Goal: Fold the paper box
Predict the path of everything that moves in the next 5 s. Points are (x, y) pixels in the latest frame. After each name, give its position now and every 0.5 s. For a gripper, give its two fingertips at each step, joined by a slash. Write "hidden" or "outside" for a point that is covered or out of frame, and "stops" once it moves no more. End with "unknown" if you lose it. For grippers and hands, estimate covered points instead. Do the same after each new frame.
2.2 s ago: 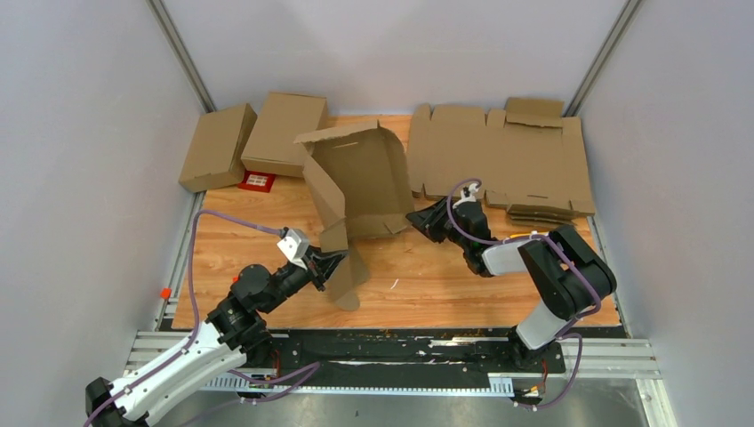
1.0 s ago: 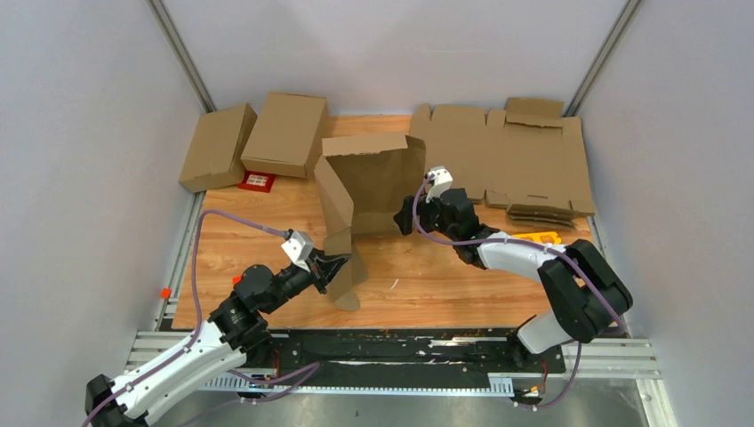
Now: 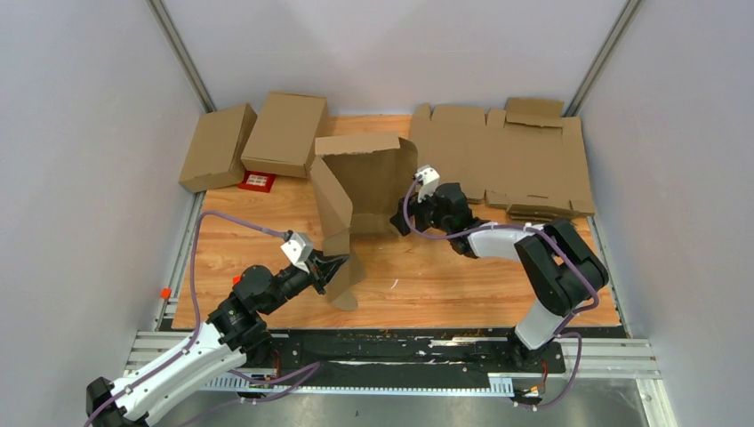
foldable brown cardboard box blank: (356, 205) (351, 208) (348, 209) (344, 209) (341, 209) (336, 209) (332, 210) stops
robot's right gripper: (391, 219)/(411, 208) (383, 236)/(406, 216) (383, 238)/(405, 216) (382, 233)/(398, 217) (376, 240)/(391, 224) (364, 241)/(384, 219) (363, 247)/(378, 222) (368, 252)/(382, 227) (368, 240)/(381, 221) (364, 228)/(383, 206) (360, 225)/(371, 213)

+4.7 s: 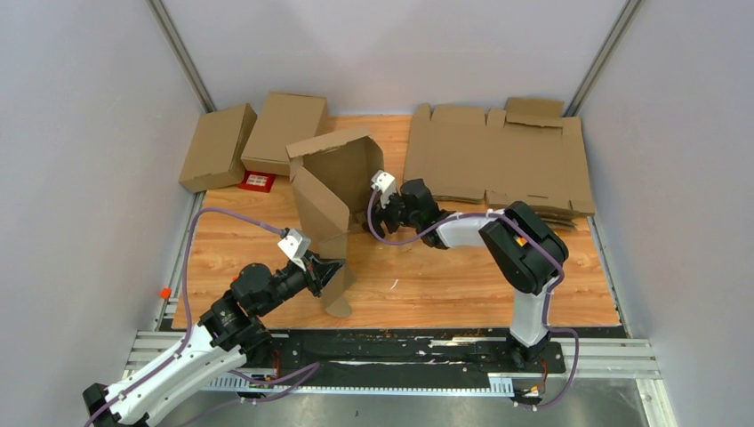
foldable brown cardboard box blank: (333, 205) (326, 205) (319, 205) (317, 206) (324, 210) (362, 220) (377, 223) (373, 223) (372, 219) (370, 214) (370, 213)
robot's left gripper: (345, 259)/(345, 259) (346, 259)/(346, 259) (345, 259)/(345, 259) (344, 260)/(344, 260) (344, 261)/(344, 261) (357, 265)/(357, 265) (358, 267)/(358, 267) (358, 268)/(358, 268) (346, 262)/(346, 262) stops
robot's right gripper: (364, 225)/(378, 208) (357, 223)/(366, 214) (352, 219)/(361, 213) (346, 219)/(354, 214) (366, 221)/(367, 220) (414, 242)/(415, 241) (411, 261)/(435, 250) (407, 267)/(437, 250) (409, 272)/(439, 256) (400, 260)/(429, 242) (402, 251)/(430, 236)

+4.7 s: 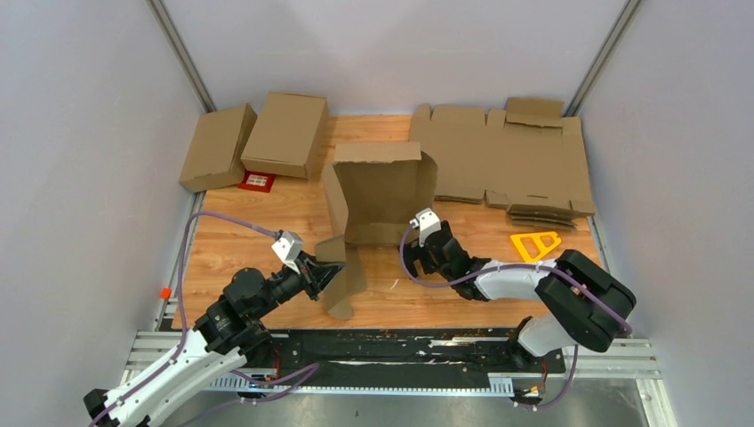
foldable brown cardboard box blank: (370, 213) (370, 212) (369, 209) (365, 208) (360, 208) (360, 207) (355, 206) (352, 205) (352, 196) (350, 198) (344, 201)
robot's left gripper: (344, 261)/(344, 261) (347, 262)/(347, 262) (347, 262)/(347, 262) (347, 262)/(347, 262) (348, 263)/(348, 263) (349, 263)/(349, 263) (352, 263)/(352, 263) (354, 264)/(354, 264) (328, 252)/(346, 265) (283, 240)/(310, 251) (270, 212)/(299, 222)
robot's right gripper: (405, 259)/(433, 243) (404, 245)/(430, 230) (402, 242)/(426, 224) (398, 239)/(415, 222) (398, 236)/(410, 226) (398, 230)/(422, 214) (387, 229)/(401, 215) (387, 229)/(398, 220) (381, 227)/(401, 213) stops

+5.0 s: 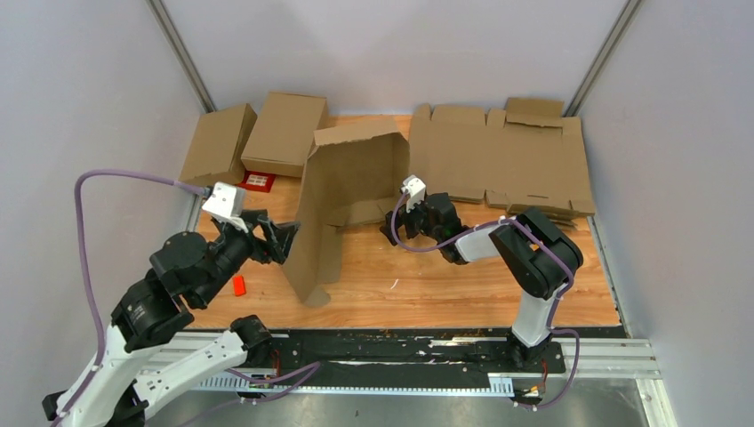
foldable brown cardboard box blank: (344, 202) (341, 205) (341, 205) (341, 205) (341, 205) (341, 204) (341, 207) (341, 211) stops
robot's left gripper: (269, 209)/(299, 220) (265, 135)/(308, 143) (294, 98)/(311, 94) (339, 123)/(339, 123) (364, 159)/(364, 159) (366, 171)/(366, 171) (369, 188)/(369, 188) (372, 192)/(372, 192) (373, 198)/(373, 198) stops

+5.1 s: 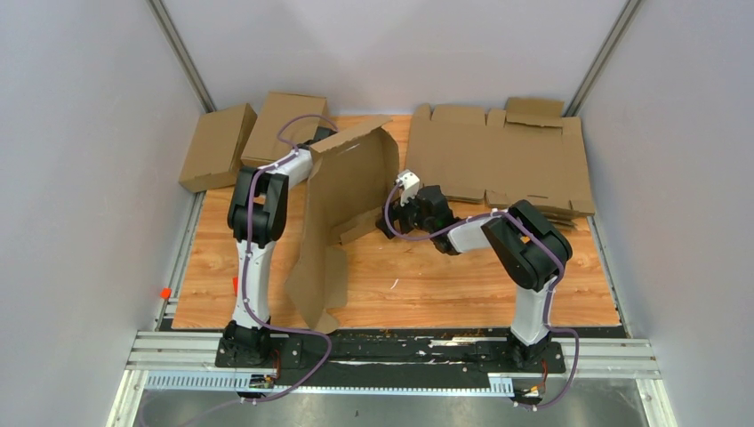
foldable brown cardboard box blank: (338, 216) (340, 218) (342, 219) (342, 221) (341, 221) (345, 224) (340, 225) (329, 227) (319, 228) (316, 225) (323, 228)
robot's left gripper: (375, 199)/(375, 199) (379, 201)/(379, 201) (379, 202)/(379, 202) (380, 204)/(380, 204) (380, 204)/(380, 204) (381, 201)/(381, 201) (327, 159)/(342, 152) (265, 193)/(293, 185) (292, 205)/(316, 197) (304, 192)/(311, 190) (319, 196)/(319, 196)
robot's right gripper: (377, 223)/(395, 211) (384, 223)/(399, 213) (384, 220)/(403, 210) (386, 215)/(401, 207) (385, 210)/(398, 203) (390, 209)/(397, 206) (390, 209)/(397, 206) (392, 213)/(399, 210) (382, 217)/(400, 210) (372, 203)/(392, 204) (388, 199)/(411, 202)

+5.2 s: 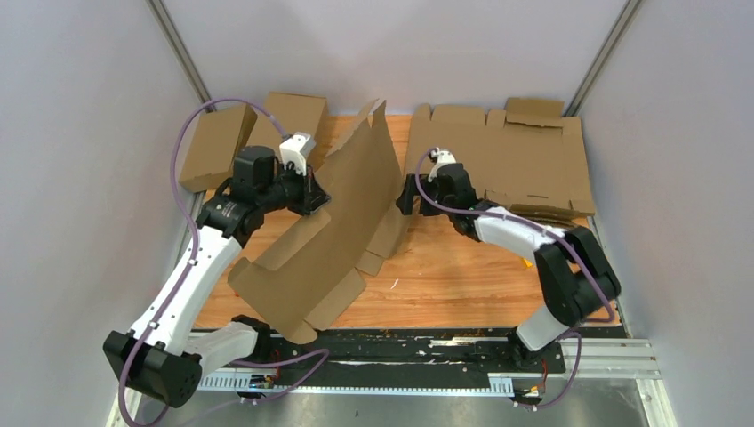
foldable brown cardboard box blank: (329, 230) (338, 237) (345, 241) (349, 237) (361, 230) (368, 220) (370, 216) (370, 214) (371, 212) stops
robot's left gripper: (329, 197)/(329, 197) (344, 212)/(344, 212) (340, 219)/(340, 219) (334, 210)/(340, 214) (300, 186)/(332, 199) (237, 215)/(275, 216) (249, 219)/(283, 214) (253, 196)/(281, 187) (257, 184)/(277, 171) (279, 176)/(283, 167) (304, 175)/(304, 175)
robot's right gripper: (398, 202)/(425, 200) (421, 198)/(448, 181) (423, 201)/(435, 177) (431, 194)/(434, 189) (441, 197)/(442, 197) (456, 196)/(457, 195) stops

